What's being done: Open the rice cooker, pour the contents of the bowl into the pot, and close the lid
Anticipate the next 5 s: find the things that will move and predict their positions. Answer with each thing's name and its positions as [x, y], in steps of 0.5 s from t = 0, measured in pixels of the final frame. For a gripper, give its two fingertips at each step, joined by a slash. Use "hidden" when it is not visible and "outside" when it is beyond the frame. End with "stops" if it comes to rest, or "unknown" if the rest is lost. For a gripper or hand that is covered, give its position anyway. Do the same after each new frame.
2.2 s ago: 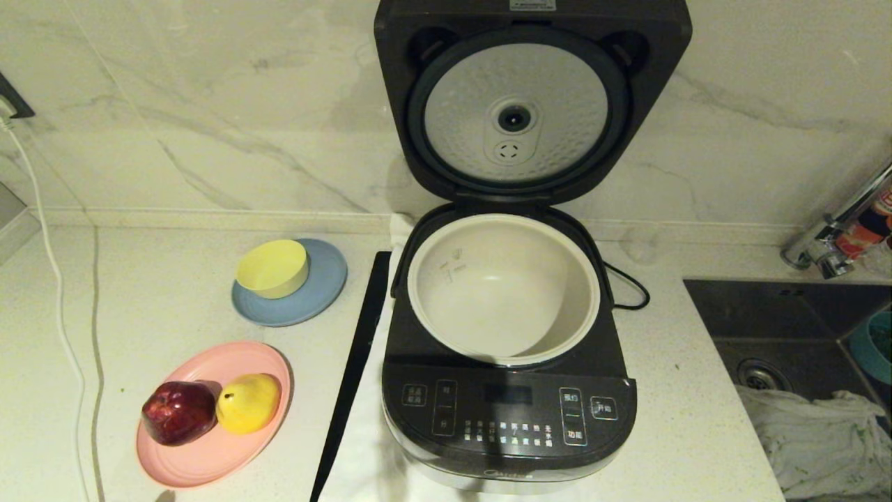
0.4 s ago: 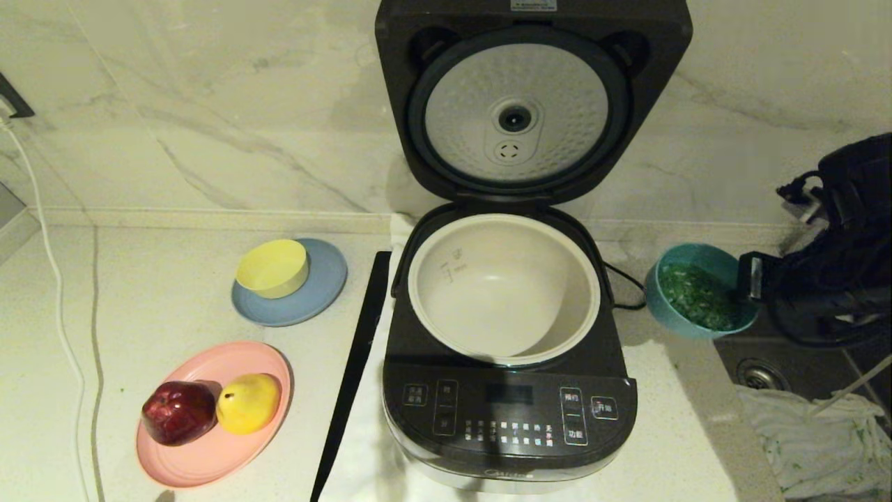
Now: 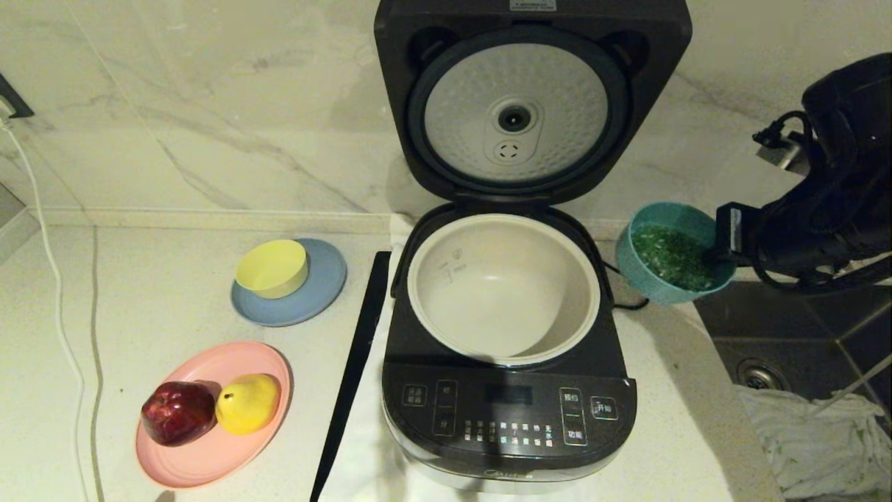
teal bowl: [676, 252] [600, 227] [549, 218] [528, 221] [510, 238] [505, 236] [501, 233] [497, 229] [504, 208] [499, 218] [497, 215]
robot's right gripper: [697, 260]/[699, 261] [625, 231]/[627, 231] [575, 223]/[577, 224] [553, 227]/[555, 227] [538, 241]/[540, 242] [547, 234]/[550, 235] [538, 230]/[541, 230] [531, 217]/[534, 217] [548, 190]/[551, 190] [540, 205]/[543, 205] [542, 198]/[545, 198]

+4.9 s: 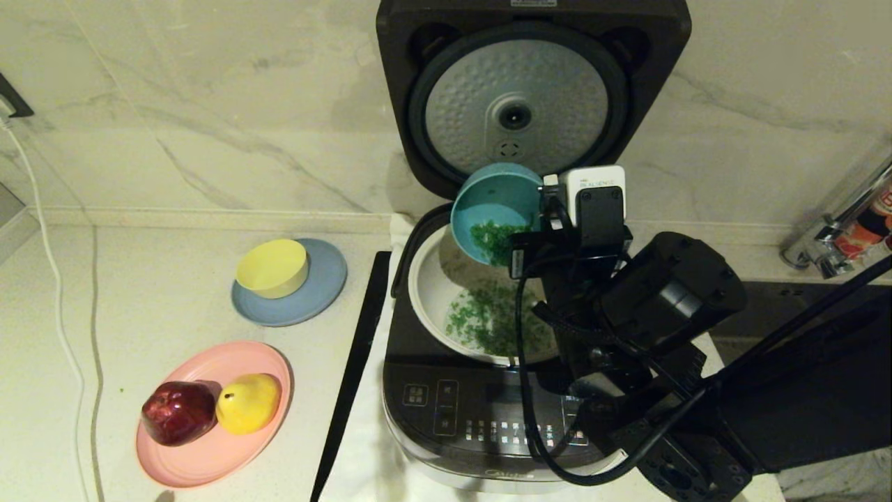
teal bowl: [498, 215] [495, 216] [502, 195] [534, 220] [596, 240] [725, 301] [822, 337] [861, 332] hidden hidden hidden
robot's right gripper: [541, 199]/[544, 199] [537, 201]/[540, 201] [544, 179]/[547, 178] [547, 194]/[549, 194] [610, 233]/[613, 233] [761, 318]/[763, 318] [845, 353]/[848, 355] outside outside outside outside

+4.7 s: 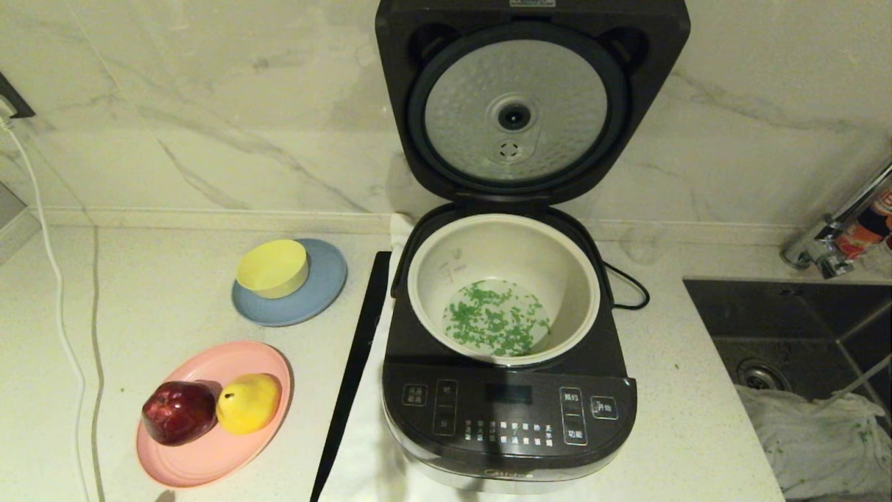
teal bowl: hidden hidden hidden [888, 357] [884, 353] [865, 350] [800, 358] [753, 363] [695, 328] [636, 293] [587, 266]
robot's right gripper: outside outside outside outside outside [890, 376]/[891, 378] [820, 376]/[822, 378] [778, 382]/[780, 383] [751, 344]/[754, 345] [683, 282]/[686, 283] [589, 269]/[592, 269]

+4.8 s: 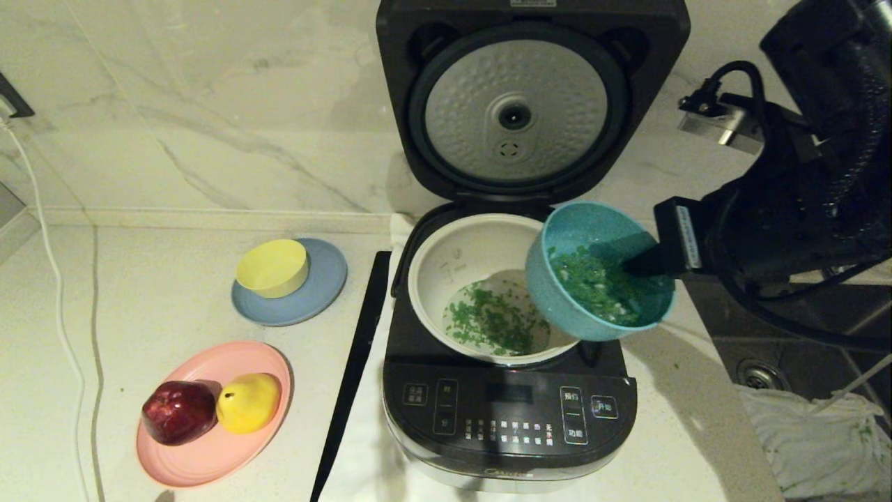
teal bowl: [601, 272] [566, 256] [531, 240] [500, 229] [494, 232] [496, 216] [496, 200] [486, 202] [487, 201] [494, 200] [505, 184]
robot's right gripper: [620, 272]/[622, 272] [560, 258]/[563, 259] [544, 239]/[547, 239] [538, 229]/[540, 229] [531, 230]/[533, 230] [533, 205]/[536, 205] [533, 194]/[536, 194] [526, 192]/[529, 191] [529, 188]/[532, 188] [537, 180]/[540, 179] [539, 179]/[541, 179]

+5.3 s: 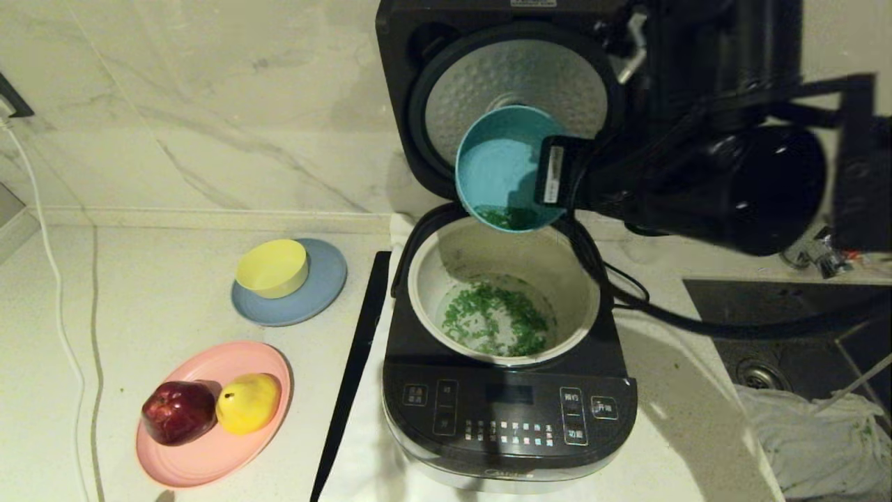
teal bowl: [514, 169] [693, 255] [809, 296] [870, 316] [888, 321] hidden hidden hidden hidden [874, 357] [828, 352]
robot's right gripper: [550, 170]/[553, 171] [706, 265]/[709, 266] [858, 326]/[861, 327] outside outside outside outside outside outside outside [850, 372]/[853, 374]

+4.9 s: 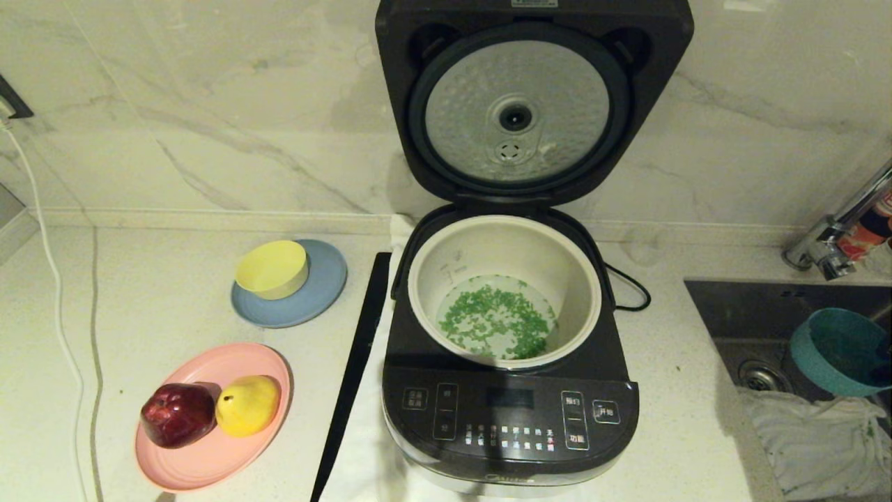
teal bowl: [843, 353] [788, 348] [739, 321] [677, 289] [598, 255] [554, 246] [525, 247] [506, 241] [504, 222] [494, 211] [493, 197]
robot's right gripper: [871, 377]/[873, 378] [813, 366]/[816, 367] [759, 330]/[761, 331] [702, 289]/[705, 290] [626, 256]/[629, 256] [552, 245]/[554, 245] [534, 254]/[537, 254] [546, 246]/[549, 246] [545, 215]/[547, 216] [531, 208]/[533, 208] [538, 178]/[541, 178]

